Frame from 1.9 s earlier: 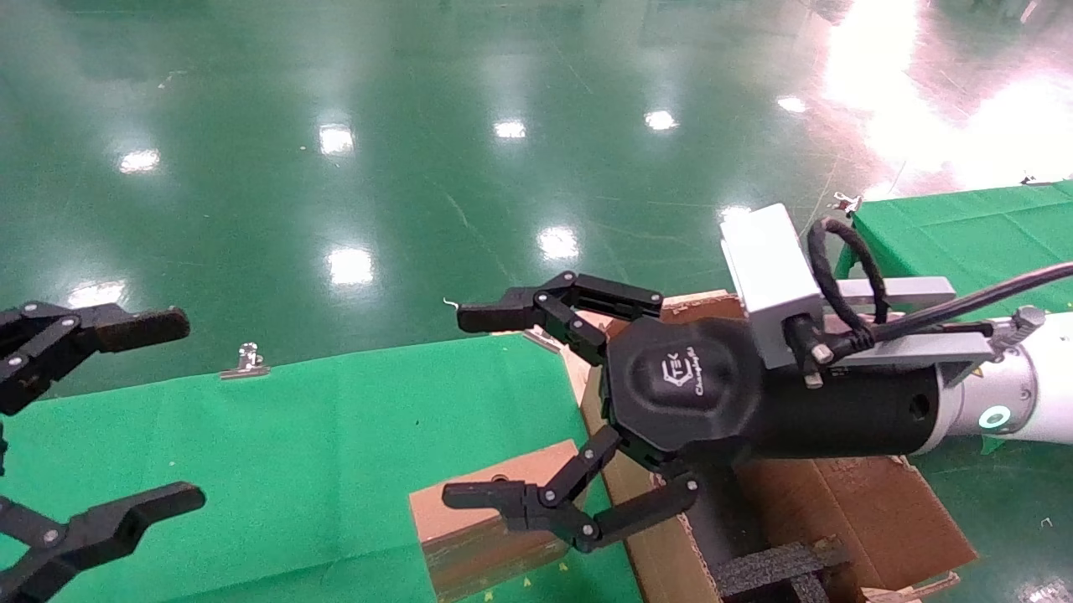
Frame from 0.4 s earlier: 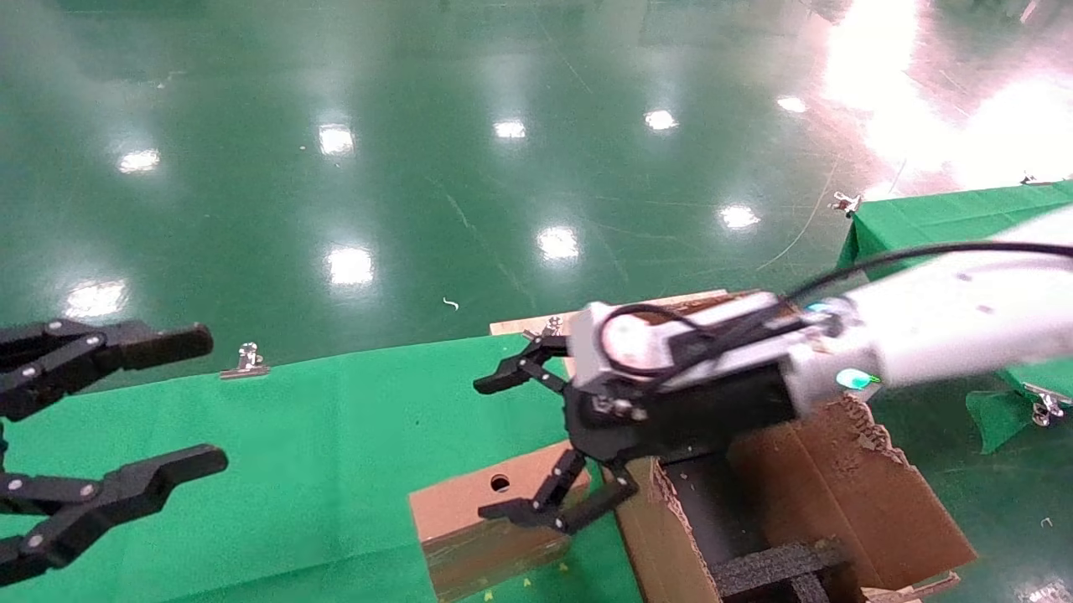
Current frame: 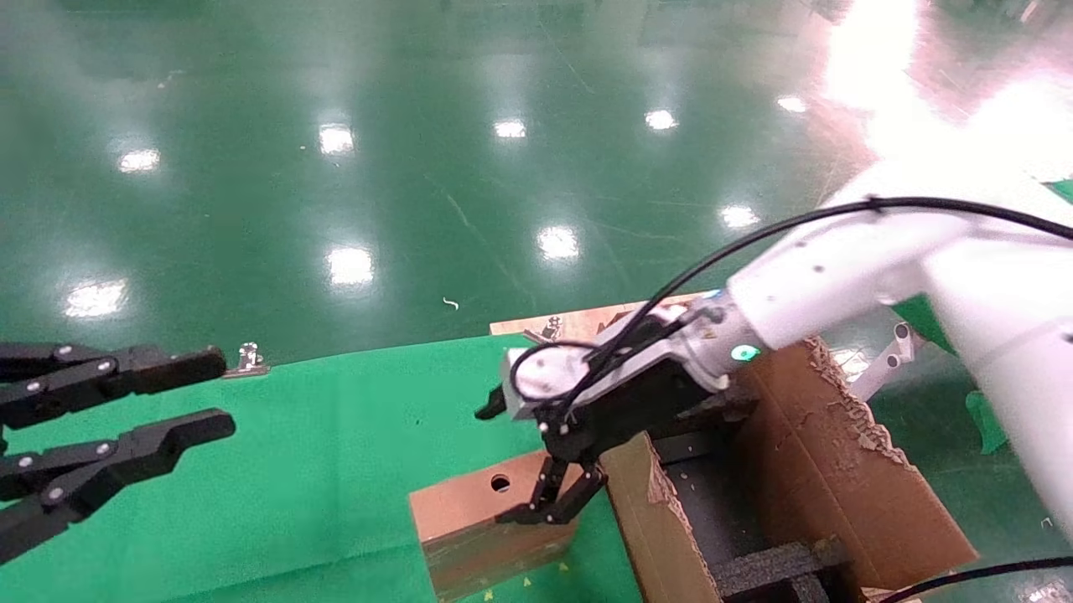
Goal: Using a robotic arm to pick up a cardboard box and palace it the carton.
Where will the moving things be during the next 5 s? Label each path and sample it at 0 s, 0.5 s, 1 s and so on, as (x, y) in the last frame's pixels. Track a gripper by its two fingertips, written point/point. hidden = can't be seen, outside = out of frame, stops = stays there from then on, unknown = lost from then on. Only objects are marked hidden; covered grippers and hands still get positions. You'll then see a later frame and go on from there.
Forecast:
small cardboard box with hole: (498, 518) (498, 518) (498, 518) (495, 460) (491, 403) (505, 276) (615, 230) (757, 299) (794, 322) (803, 328) (842, 365)
robot's left gripper: (140, 433)/(131, 372) (142, 410)/(139, 391) (141, 421)/(135, 380) (131, 455)/(118, 356) (113, 486)/(97, 340) (108, 493)/(90, 337) stops
robot's right gripper: (502, 505)/(484, 425) (534, 511)/(503, 442) (534, 511)/(504, 444) (527, 505)/(504, 453) (512, 450)/(502, 424) (532, 247)/(528, 225) (645, 204)/(643, 184) (790, 273)/(791, 254) (815, 324)/(818, 307) (835, 303)/(844, 292) (861, 323)/(874, 319)

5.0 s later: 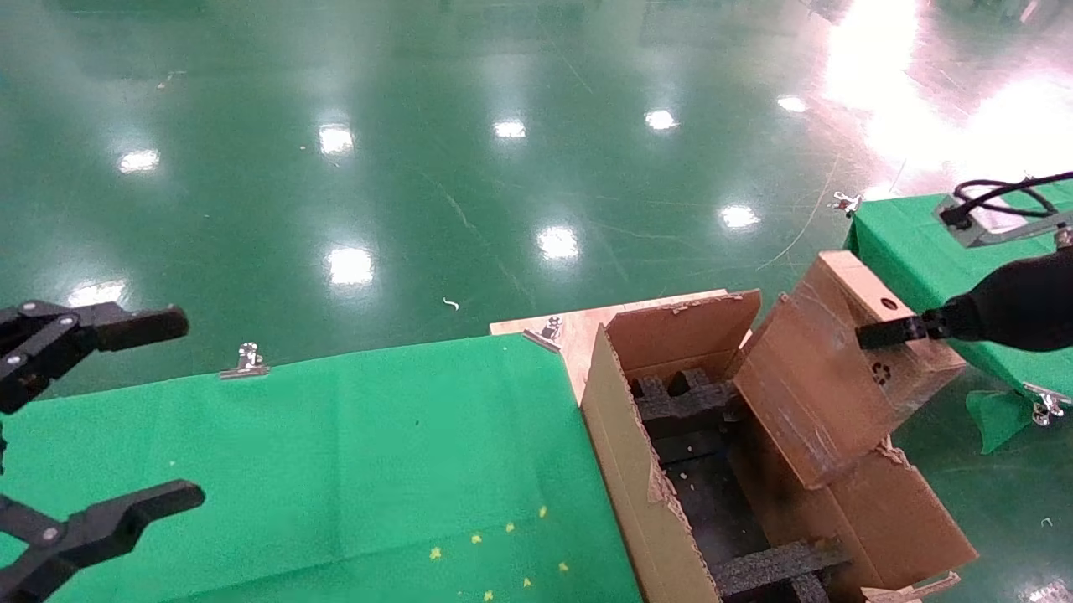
small cardboard box with hole: (842, 365) (833, 373) (843, 387) (826, 396) (808, 405) (793, 420) (785, 435) (783, 450) (781, 464) stops
robot's right gripper: (861, 323)/(874, 319) (861, 339)/(875, 336) (857, 355)/(871, 353) (836, 368)/(850, 366) (812, 373)/(824, 370) (788, 383)/(800, 381) (776, 405)/(787, 402) (778, 433)/(788, 432) (774, 453)/(784, 451) (771, 465)/(781, 463) (769, 449)/(783, 447)

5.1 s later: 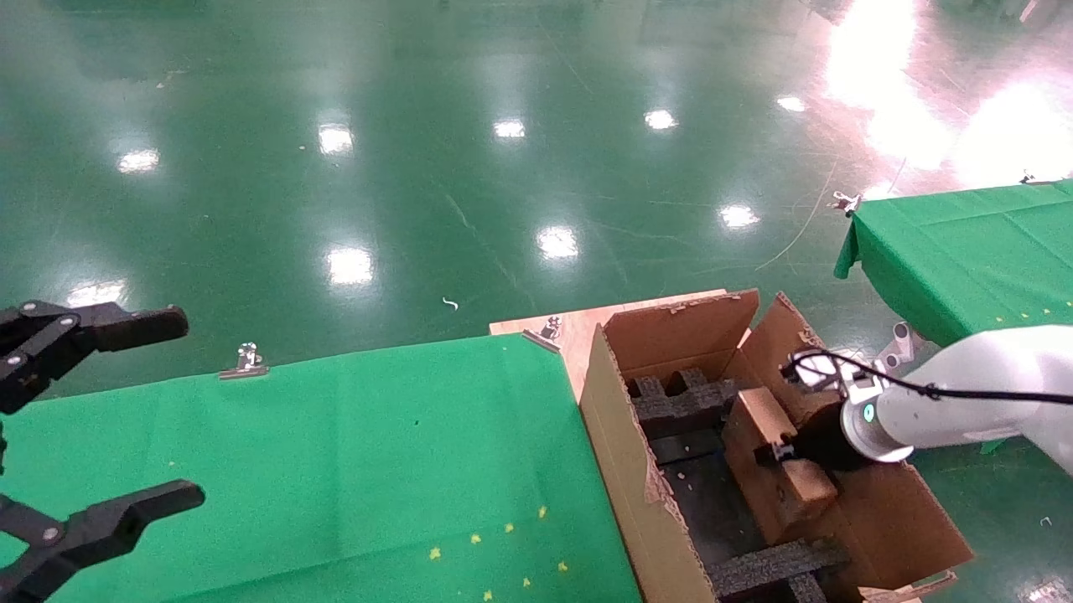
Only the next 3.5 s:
small cardboard box with hole: (778, 466) (766, 502) stops
robot's right gripper: (768, 441)/(785, 439) (754, 378)/(790, 374) (653, 262)/(702, 259) (573, 226)/(624, 230) (528, 264)/(576, 256) (477, 314)/(519, 282) (452, 368)/(481, 300) (458, 430)/(471, 315)

